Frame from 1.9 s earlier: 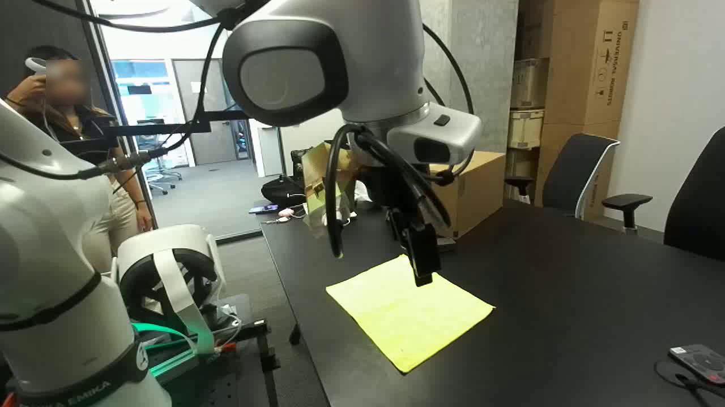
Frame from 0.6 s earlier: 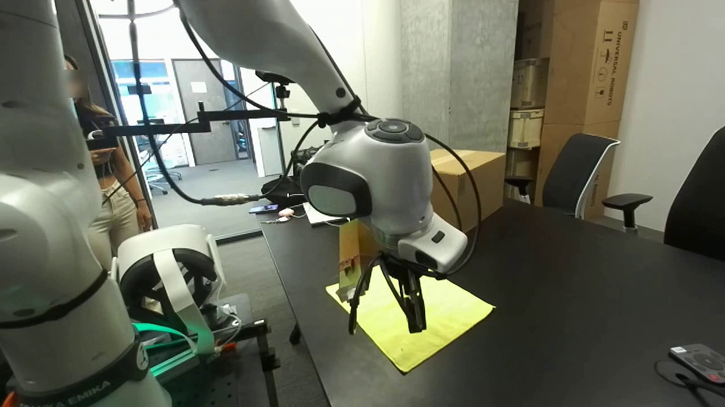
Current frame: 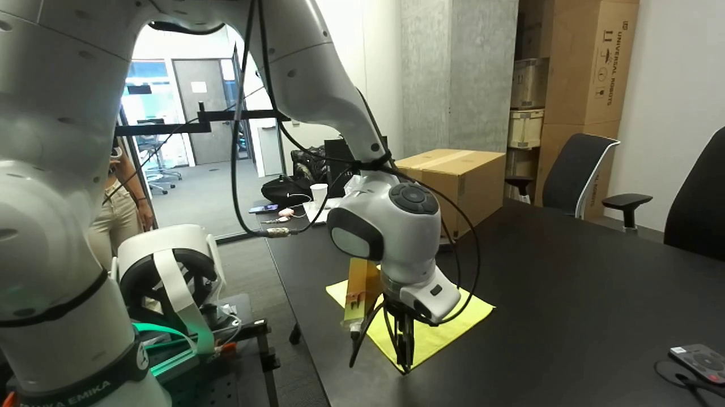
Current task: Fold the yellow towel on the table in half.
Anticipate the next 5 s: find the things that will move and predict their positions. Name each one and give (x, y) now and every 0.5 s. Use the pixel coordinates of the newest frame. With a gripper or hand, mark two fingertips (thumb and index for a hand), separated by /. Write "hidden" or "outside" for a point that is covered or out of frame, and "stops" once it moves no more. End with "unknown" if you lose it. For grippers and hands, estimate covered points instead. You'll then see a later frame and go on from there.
gripper: (402, 362)/(399, 322) (397, 381)/(394, 341) (389, 377)/(386, 339) (392, 367)/(388, 331) (403, 363)/(400, 327) (412, 366)/(410, 333) (416, 365)/(413, 341) (412, 361)/(411, 349) (407, 351)/(406, 349) (399, 349)/(399, 347) (399, 363)/(399, 361)

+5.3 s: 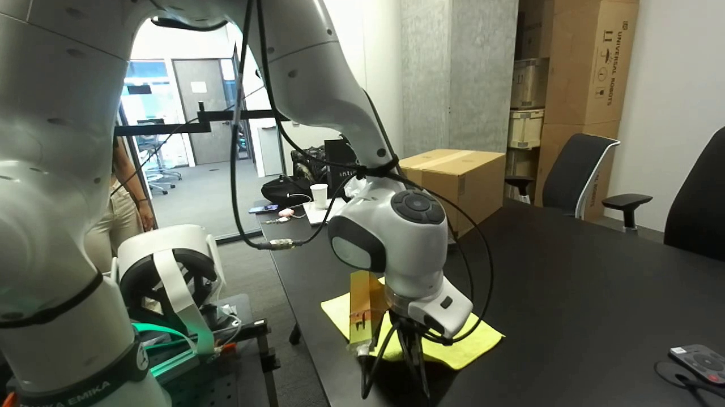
yellow towel: (411, 326) (413, 321) (416, 318) (421, 313) stops
white VR controller: hidden (125, 146) (145, 145) (150, 144) (153, 148) hidden hidden hidden hidden hidden hidden
human hand on the left: outside (129, 148)/(137, 151) (147, 147)/(156, 149) (153, 143)/(161, 146) (155, 147)/(163, 149) outside outside outside outside outside outside
gripper: (408, 362)/(407, 360) (440, 331)/(440, 330) (446, 316)/(446, 315) (453, 295)/(452, 294) (463, 295)/(462, 292) (466, 304)/(459, 285) (431, 305)/(419, 280) (386, 308)/(375, 284) (366, 313)/(357, 290) (340, 325)/(332, 303) (337, 321)/(331, 299)

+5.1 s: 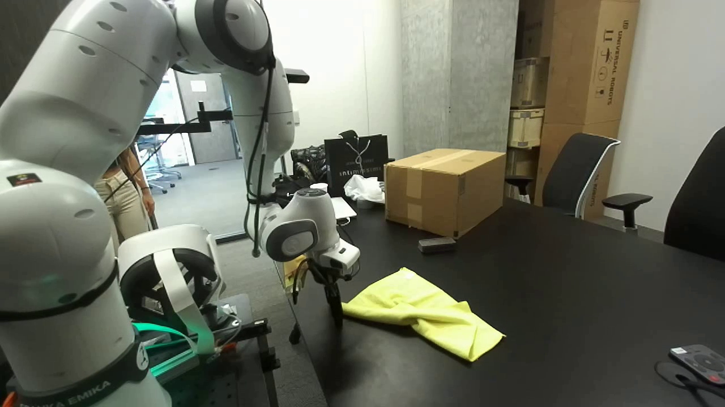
white VR controller: hidden hidden (147, 127) (147, 127) (147, 127) hidden hidden hidden (148, 116) (162, 125) (182, 137)
human hand on the left: outside outside outside outside outside outside outside outside (149, 118)/(157, 120) (163, 125)/(171, 127) (184, 136)/(192, 138)
gripper: (338, 321)/(332, 299) (351, 321)/(344, 299) (355, 323)/(349, 302) (356, 324)/(350, 303) (356, 323)/(351, 308) (358, 319)/(353, 307) (355, 317)/(353, 313) (355, 316)/(354, 314) (360, 307)/(359, 306) (375, 269)/(375, 268) (392, 249)/(392, 249)

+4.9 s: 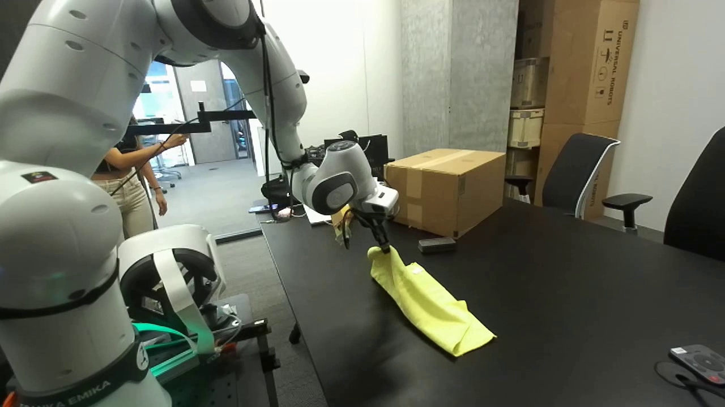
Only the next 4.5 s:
white VR controller: (178, 135) (194, 142) (188, 140) hidden hidden hidden hidden (11, 40) (6, 37) (5, 38)
human hand on the left: (180, 135)/(188, 137) (194, 141)/(202, 143) (188, 138)/(196, 140) outside outside outside outside (8, 40)/(15, 43) stops
human hand on the right: (157, 209)/(162, 216) (161, 208)/(165, 215) (161, 208)/(165, 215) (157, 210)/(162, 217) (152, 211)/(156, 218) (146, 214)/(152, 220) (142, 214)/(148, 220) (138, 214)/(144, 221) (135, 219)/(141, 225) (134, 222)/(141, 227)
gripper: (387, 252)/(387, 251) (407, 254)/(407, 253) (426, 260)/(425, 259) (440, 263)/(432, 253) (443, 285)/(431, 265) (415, 308)/(409, 283) (371, 321)/(371, 290) (392, 276)/(386, 245) (370, 255)/(364, 225) (341, 251)/(341, 221)

